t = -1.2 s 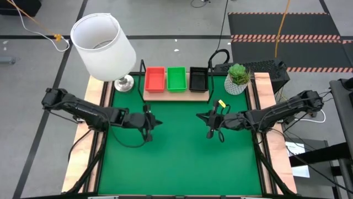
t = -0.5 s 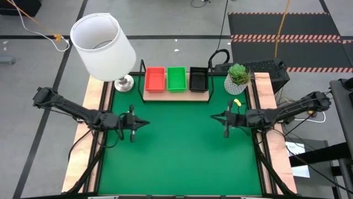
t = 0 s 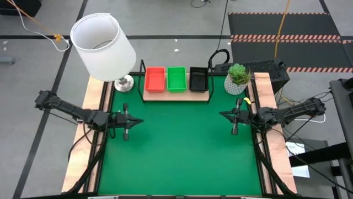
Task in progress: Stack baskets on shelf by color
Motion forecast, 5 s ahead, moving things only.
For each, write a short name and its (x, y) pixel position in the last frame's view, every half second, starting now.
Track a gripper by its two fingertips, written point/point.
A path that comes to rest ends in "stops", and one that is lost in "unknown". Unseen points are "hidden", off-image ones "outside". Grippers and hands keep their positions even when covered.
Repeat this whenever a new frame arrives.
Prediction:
robot's left gripper: (144, 121)/(144, 122) (141, 119)/(141, 120) (139, 119)/(139, 119) (136, 119)/(136, 120) (137, 124)/(137, 124) (137, 127)/(137, 127) (138, 123)/(138, 123) (138, 119)/(138, 119) stops
robot's right gripper: (219, 114)/(219, 114) (222, 121)/(222, 121) stops

